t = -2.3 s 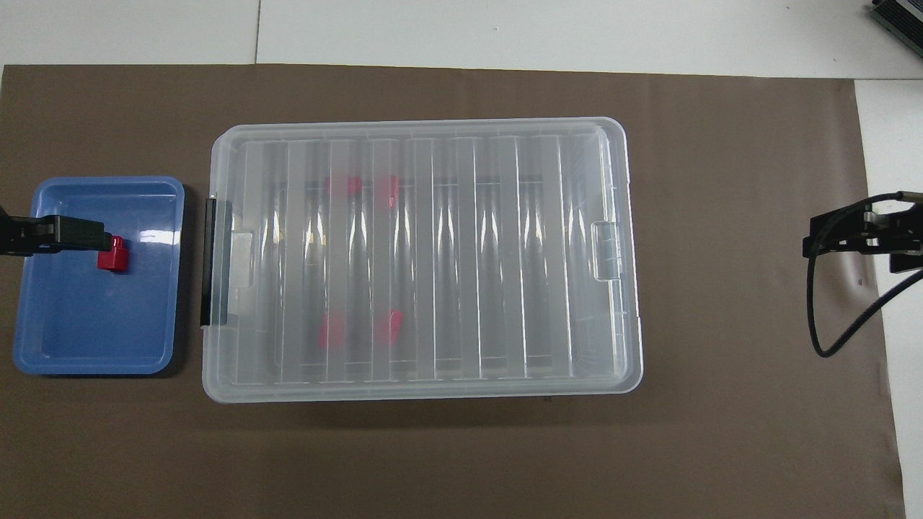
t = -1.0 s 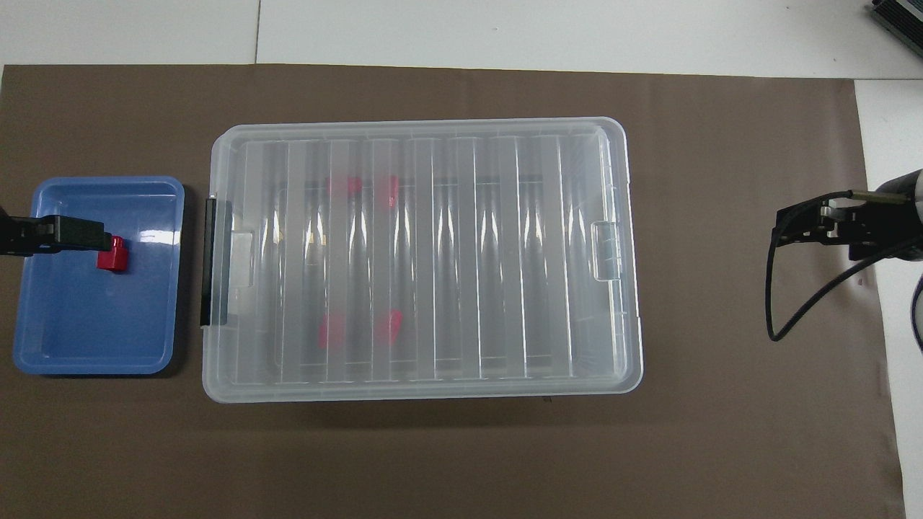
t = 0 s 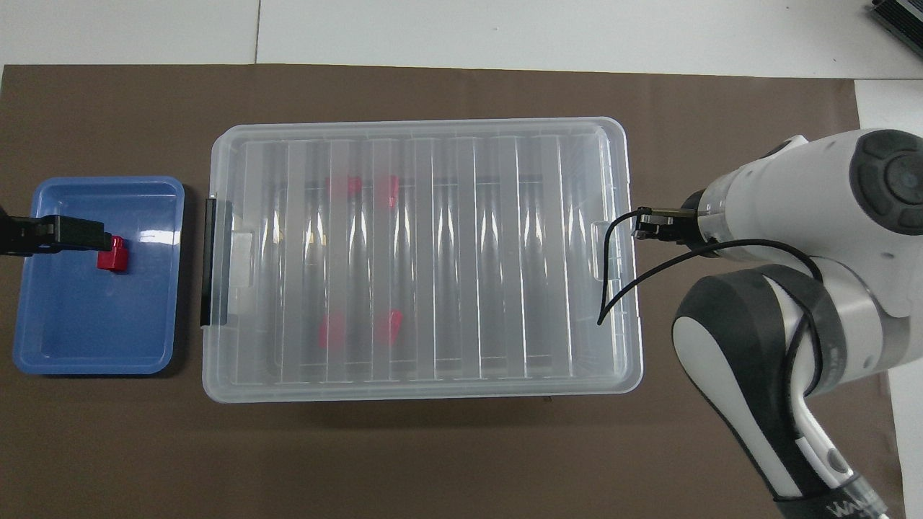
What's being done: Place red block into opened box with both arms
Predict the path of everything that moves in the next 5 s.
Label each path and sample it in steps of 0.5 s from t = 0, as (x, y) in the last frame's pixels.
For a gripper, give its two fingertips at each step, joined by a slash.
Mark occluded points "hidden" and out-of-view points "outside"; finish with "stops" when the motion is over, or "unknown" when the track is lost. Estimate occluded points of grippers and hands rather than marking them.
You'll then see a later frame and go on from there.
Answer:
clear plastic lid: (423, 259) (423, 259) (423, 259) (427, 259) (450, 259) (519, 258) (558, 257) (579, 257) stops
robot's left gripper: (101, 240)/(27, 246) (101, 240)/(27, 246) (101, 240)/(27, 246) (101, 240)/(27, 246) (101, 240)/(27, 246) (101, 240)/(27, 246) (101, 240)/(27, 246) (101, 241)/(27, 247) (64, 234)/outside (69, 232)/(3, 238) (104, 236)/(46, 237)
robot's right gripper: (673, 235)/(637, 231) (653, 244)/(613, 241) (672, 246)/(614, 241) (685, 249)/(626, 242) (718, 246)/(658, 240) (775, 250)/(714, 241) (817, 249)/(756, 243) (840, 254)/(779, 244) (847, 251)/(784, 242) (843, 258)/(774, 251) (857, 258)/(779, 254)

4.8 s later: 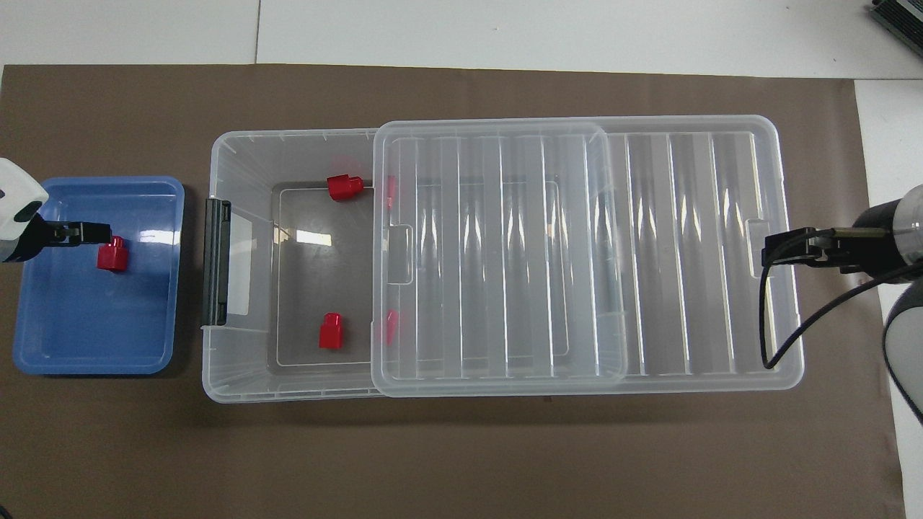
red block: (113, 254) (113, 254) (113, 254) (113, 254) (106, 254) (123, 239) (163, 208) (259, 212) (299, 230) (310, 243) (319, 245)
robot's left gripper: (100, 233)/(39, 236) (103, 241)/(47, 241) (112, 240)/(57, 240) (121, 248)/(66, 248) (111, 249)/(91, 249) (129, 232)/(109, 233) (146, 193)/(124, 199) (269, 196)/(247, 205) (307, 218)/(288, 225) (308, 232)/(289, 239) (325, 233)/(306, 238)
robot's right gripper: (845, 261)/(770, 256) (859, 246)/(777, 243) (867, 235)/(782, 230) (887, 243)/(803, 233) stops

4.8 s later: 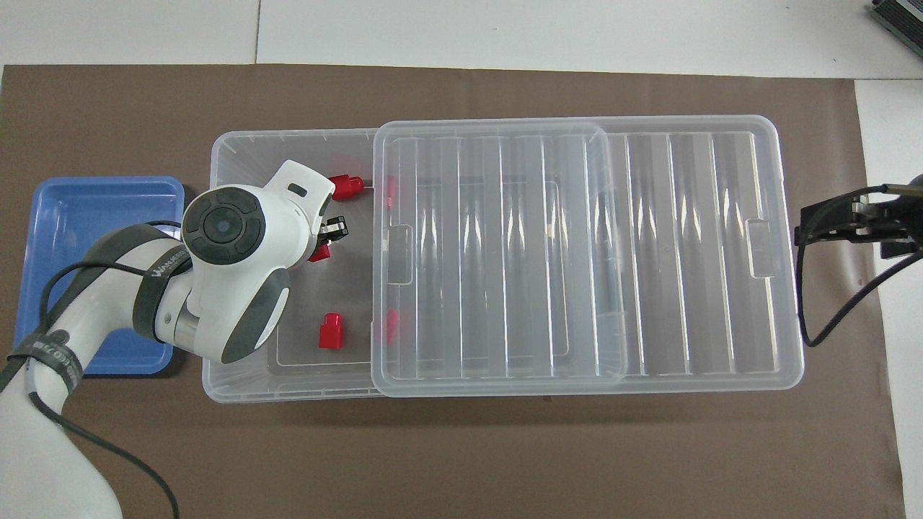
robot's left gripper: (319, 233)/(300, 239) (324, 233)/(306, 238) (322, 235)/(304, 240) (325, 234)/(298, 241) (333, 228)/(284, 242) (326, 222)/(273, 237) (310, 215)/(251, 232) (230, 215)/(160, 227) (78, 232)/(1, 237) (99, 232)/(22, 233) (96, 233)/(19, 235)
robot's right gripper: (888, 244)/(805, 234) (888, 244)/(805, 234) (888, 244)/(805, 234) (888, 244)/(805, 234) (888, 244)/(805, 234) (888, 244)/(805, 234) (888, 244)/(805, 234) (888, 244)/(805, 234) (884, 245)/(809, 235) (859, 227)/(851, 225) (840, 227)/(839, 227)

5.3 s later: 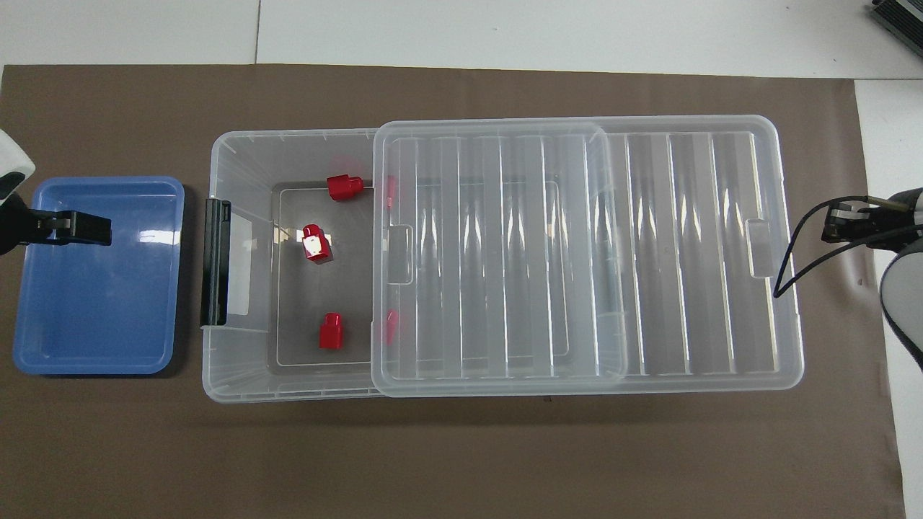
clear plastic lid: (583, 257) (583, 257) (551, 258) (509, 259) (466, 259) (444, 259) (433, 259) (427, 259) stops
robot's left gripper: (104, 240)/(27, 240) (71, 274)/outside (84, 278)/outside (93, 280)/(9, 278) stops
robot's right gripper: (828, 229)/(828, 229) (796, 234)/(796, 234) (764, 249)/(764, 249) (713, 259)/(712, 259) (667, 268)/(666, 268) (659, 270)/(659, 270) (649, 273)/(648, 273) (646, 273)/(646, 273) (642, 274)/(641, 275) (677, 261)/(676, 261) (778, 246)/(743, 241)

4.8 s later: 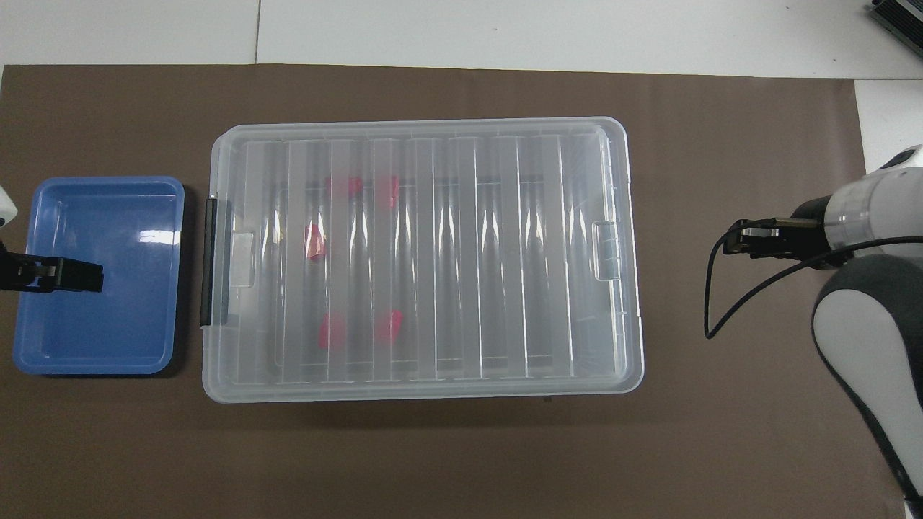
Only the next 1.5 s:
robot's right gripper: (745, 249)/(726, 246) (864, 238)/(785, 231) (884, 236)/(798, 227) (877, 253)/(793, 243)

